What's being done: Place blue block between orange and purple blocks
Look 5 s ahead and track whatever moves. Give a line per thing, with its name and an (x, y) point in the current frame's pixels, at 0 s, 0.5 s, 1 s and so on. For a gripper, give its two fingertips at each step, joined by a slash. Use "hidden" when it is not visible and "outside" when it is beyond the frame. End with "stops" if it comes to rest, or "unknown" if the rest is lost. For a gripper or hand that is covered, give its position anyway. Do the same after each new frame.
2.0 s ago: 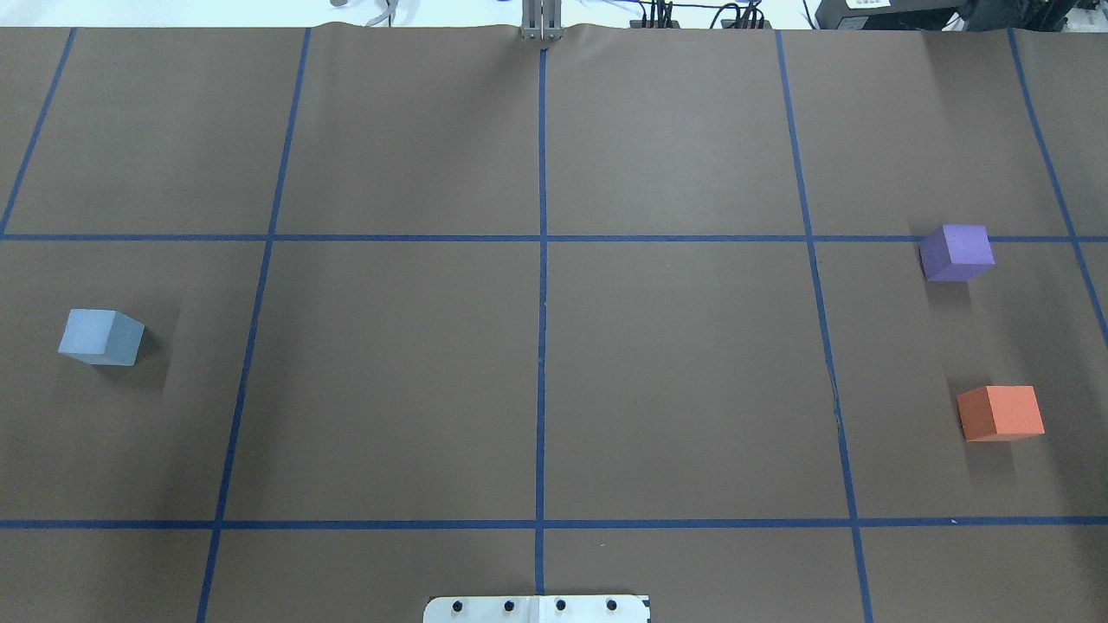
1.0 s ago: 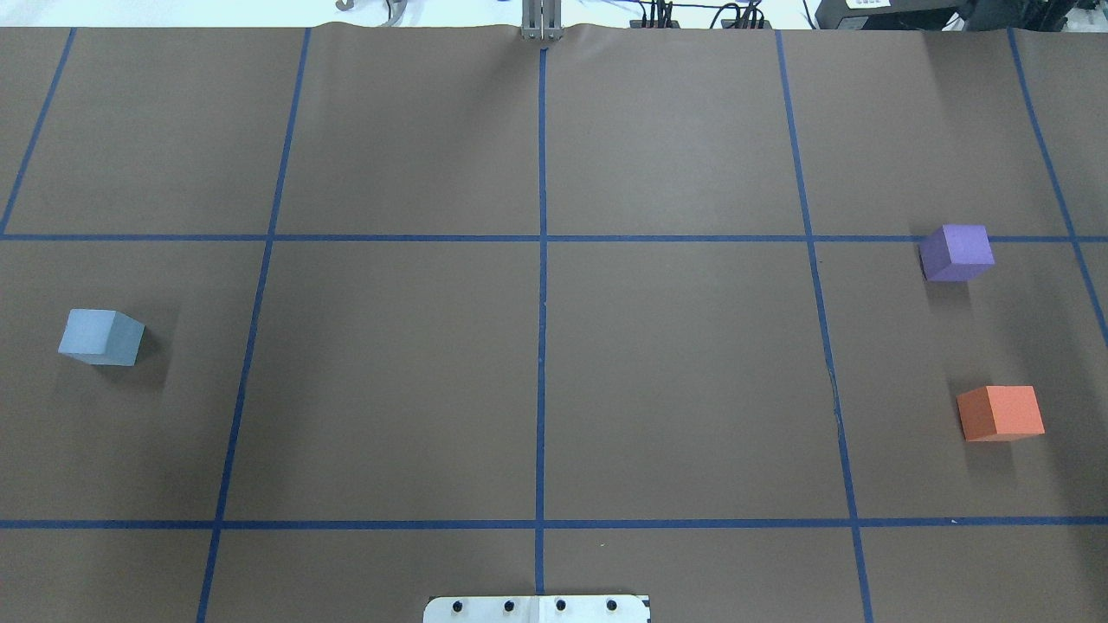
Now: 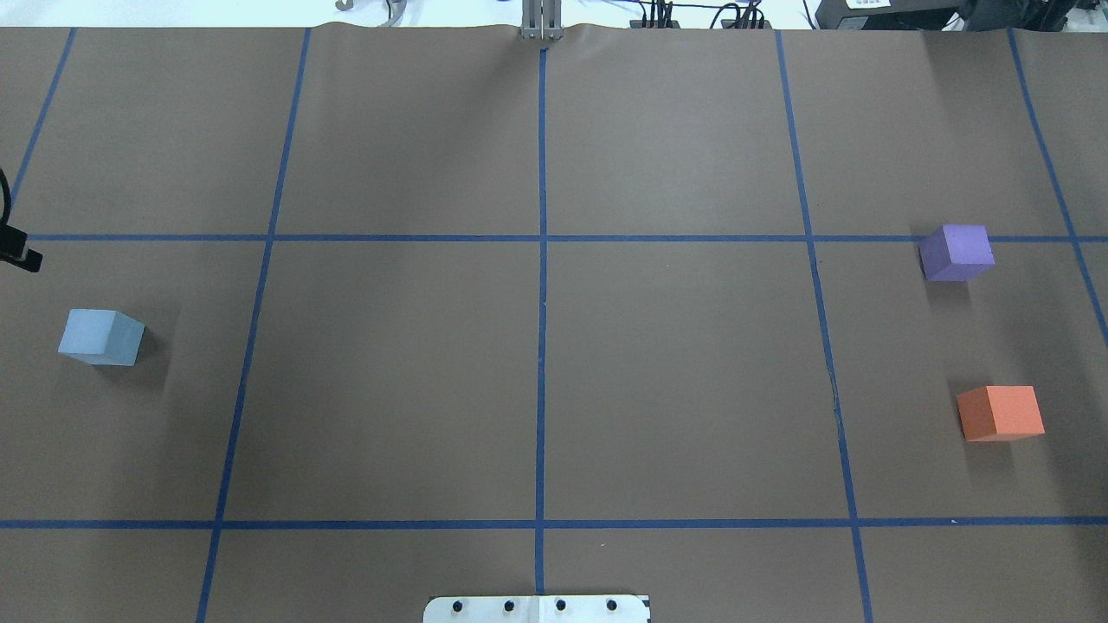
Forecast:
light blue block: (102, 337) (102, 337) (102, 337) (102, 337) (119, 331) (168, 314) (218, 296) (357, 314) (488, 303) (539, 305) (550, 310)
robot's left gripper: outside/(31, 263) (23, 296)/(93, 296) (44, 311)/(112, 314) (58, 331)/(125, 335) (76, 342)/(129, 346) (105, 332)/(145, 335) (184, 298)/(228, 298) (334, 320)/(378, 316) (466, 306)/(510, 301) (521, 311)/(561, 308) (528, 317)/(567, 315)
robot's right gripper: outside outside outside outside outside outside outside outside (1101, 192)/outside (996, 178)/(1070, 187) (900, 149)/(983, 160)

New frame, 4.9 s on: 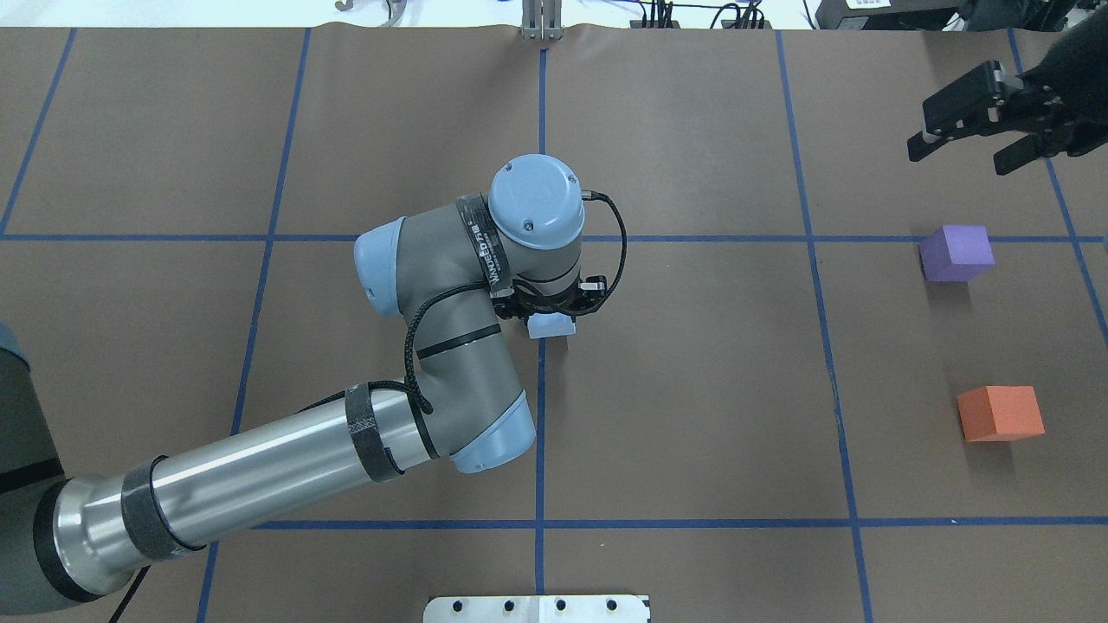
light blue block: (551, 310) (548, 313) (547, 315) (547, 315) (547, 315) (547, 315) (547, 315) (547, 315) (552, 312) (557, 308) (689, 265)
robot's left gripper: (529, 316)/(568, 314) (519, 317)/(570, 315) (506, 292)/(571, 287) (426, 257)/(493, 250) (284, 245)/(353, 246) (158, 223)/(230, 230) (121, 215)/(194, 225) (101, 212)/(175, 222) (42, 198)/(121, 202) outside/(75, 185) outside
robot's right gripper: (916, 155)/(996, 166) (825, 157)/(915, 168) (748, 188)/(839, 197) (663, 230)/(755, 235) (559, 261)/(641, 262) (509, 280)/(579, 279) (514, 299)/(579, 295) (517, 313)/(580, 308) (520, 314)/(563, 311) (534, 304)/(577, 301) (655, 271)/(702, 269)

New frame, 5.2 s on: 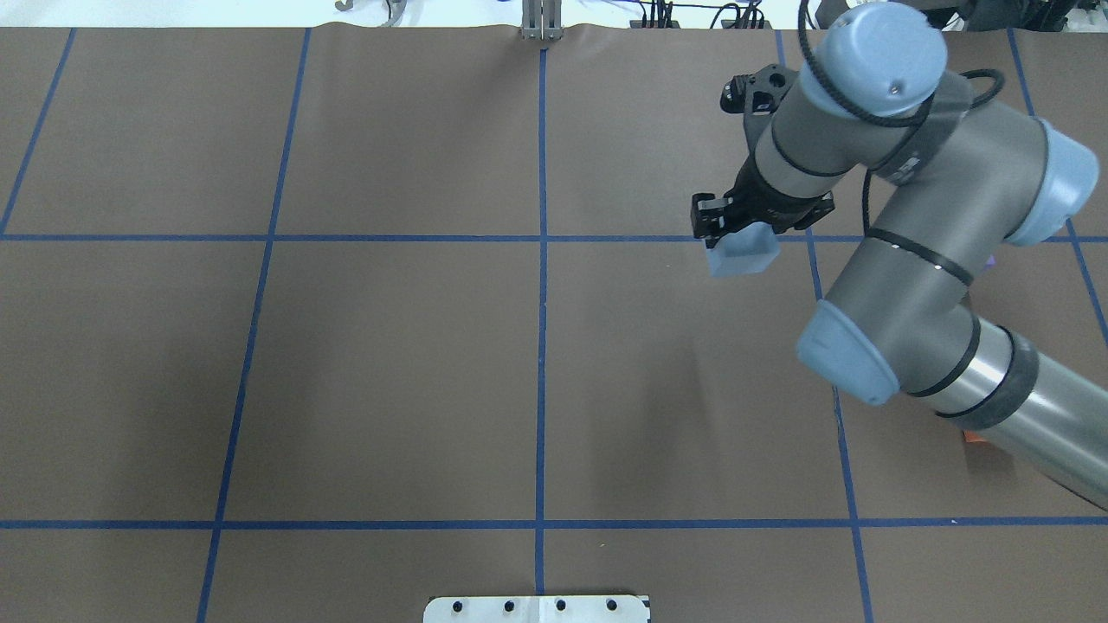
light blue block: (743, 247) (937, 226) (1010, 263) (998, 301) (974, 326) stops
robot's right gripper: (711, 242)/(759, 238) (912, 211)/(958, 201) (998, 264)/(1042, 258) (964, 300)/(1006, 298) (946, 323)/(988, 321) (944, 322)/(985, 320) (943, 320)/(999, 318) (964, 286)/(1031, 287) (1072, 246)/outside outside outside

